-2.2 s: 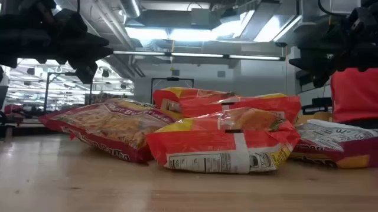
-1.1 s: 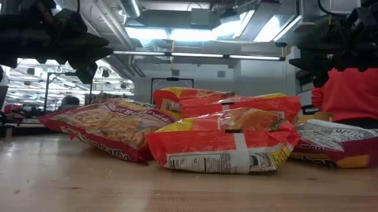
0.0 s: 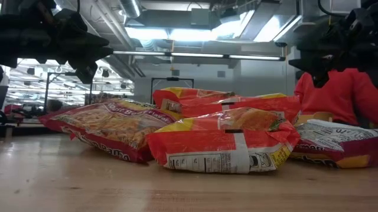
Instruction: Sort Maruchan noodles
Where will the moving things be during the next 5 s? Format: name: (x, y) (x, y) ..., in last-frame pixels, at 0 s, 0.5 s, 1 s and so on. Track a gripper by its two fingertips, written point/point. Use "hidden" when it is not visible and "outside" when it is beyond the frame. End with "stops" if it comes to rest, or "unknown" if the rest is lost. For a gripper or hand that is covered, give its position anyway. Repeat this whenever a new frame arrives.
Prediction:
robot's left gripper: (112, 49)/(108, 43) (118, 37)/(116, 30) outside outside (136, 22)/(137, 16) (145, 32)/(145, 26) stops
robot's right gripper: (297, 49)/(291, 63) (296, 22)/(290, 40) outside/(273, 4) (236, 35)/(234, 51) (265, 93)/(263, 97) (288, 121)/(282, 126) (294, 140)/(287, 144) (292, 141)/(291, 143) (287, 121)/(286, 122) (330, 51)/(328, 55) outside

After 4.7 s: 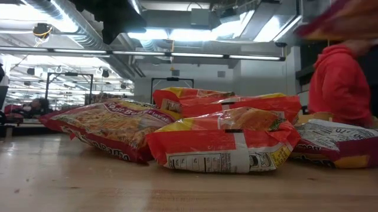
robot's left gripper: (146, 31)/(147, 25) (146, 32)/(147, 26) (146, 32)/(147, 27) (146, 33)/(147, 28) (146, 33)/(147, 28) (146, 32)/(147, 27) (146, 27)/(146, 21) (135, 31)/(134, 24) (148, 28)/(144, 21) (159, 72)/(157, 68) (165, 98)/(165, 97)
robot's right gripper: outside outside outside outside outside outside (359, 27)/(342, 48) (225, 59)/(230, 76) (205, 91)/(215, 103) (203, 91)/(215, 103) (210, 101)/(225, 111)

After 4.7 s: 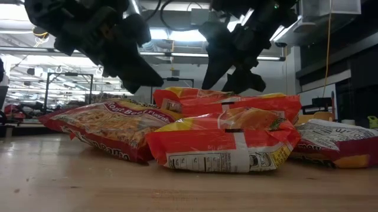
orange ramen packet: (194, 103) (187, 102) (180, 101) (176, 100) (185, 96) (194, 92) (206, 78) (208, 85) (228, 97) (262, 93) (281, 89)
maroon roast beef ramen packet: (115, 128) (111, 128) (106, 127) (103, 127) stops
robot's left gripper: (163, 84)/(162, 83) (167, 101)/(167, 100) (165, 117)/(165, 117) (164, 122)/(164, 122) (165, 121)/(165, 120) (185, 96)/(185, 95) (206, 71)/(207, 71) (196, 75)/(196, 75) (200, 61)/(200, 61) stops
robot's right gripper: (205, 94)/(218, 105) (208, 105)/(223, 116) (201, 100)/(215, 114) (190, 99)/(204, 116) (197, 108)/(198, 109) (199, 92)/(199, 92) (214, 85)/(214, 85) (207, 82)/(207, 82) (231, 85)/(231, 85) (263, 78)/(263, 78) (280, 77)/(280, 77)

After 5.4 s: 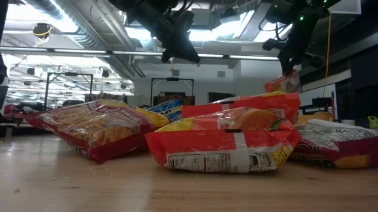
orange ramen packet: (284, 85) (289, 94) hidden hidden hidden hidden hidden hidden hidden hidden hidden
robot's left gripper: (200, 60)/(200, 60) (199, 61)/(199, 61) (199, 61)/(199, 61) (199, 60)/(199, 60) (199, 60)/(199, 60) (198, 62)/(198, 62) (198, 62)/(198, 62) (197, 48)/(197, 48) (149, 52)/(149, 52) (129, 102)/(129, 102) (125, 118)/(125, 118)
robot's right gripper: (285, 75)/(285, 75) (284, 88)/(284, 88) (280, 95)/(286, 96) (274, 99)/(285, 101) (284, 109)/(292, 108) (285, 118)/(293, 116) (277, 118)/(287, 117) (241, 91)/(248, 94) (189, 76)/(201, 86) (174, 98)/(193, 112) (169, 98)/(187, 113)

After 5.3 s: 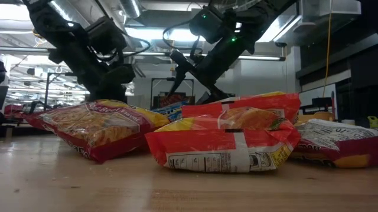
blue snack packet: (168, 111) (167, 110) (165, 102) (154, 81) (139, 75) (123, 83) (127, 98) (123, 104) stops
robot's left gripper: (132, 124)/(132, 124) (135, 124)/(135, 124) (139, 114)/(139, 114) (122, 66)/(122, 66) (107, 35)/(107, 35) (105, 35)/(105, 35) (105, 35)/(105, 35) (105, 35)/(105, 35) (109, 35)/(109, 35) (160, 48)/(161, 44) (174, 82)/(177, 77)
robot's right gripper: (169, 98)/(188, 113) (160, 111)/(177, 127) (159, 105)/(165, 110) (153, 73)/(158, 77) (136, 69)/(139, 74) (121, 82)/(125, 86) (126, 89)/(132, 93) (125, 87)/(136, 93) (161, 82)/(171, 85) (217, 79)/(227, 78) (221, 93)/(237, 97)

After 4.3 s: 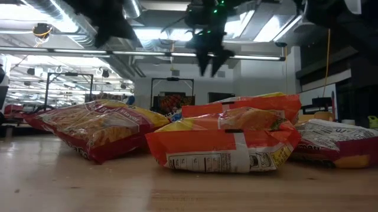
blue and white snack packet: hidden hidden hidden hidden hidden hidden hidden (176, 82) (139, 54) (126, 76) (120, 87)
robot's left gripper: (141, 38)/(141, 38) (172, 69)/(175, 64) (181, 100)/(183, 96) (188, 122)/(192, 118) (184, 132)/(188, 129) (183, 133)/(187, 130) (185, 113)/(188, 109) (177, 39)/(179, 32) outside outside outside
robot's right gripper: (204, 77)/(213, 77) (233, 84)/(246, 83) (219, 115)/(237, 121) (213, 117)/(230, 126) (206, 123)/(223, 132) (198, 124)/(211, 135) (204, 124)/(204, 124) (180, 77)/(181, 77) (143, 49)/(143, 50) (128, 71)/(129, 71) (125, 79)/(126, 79)

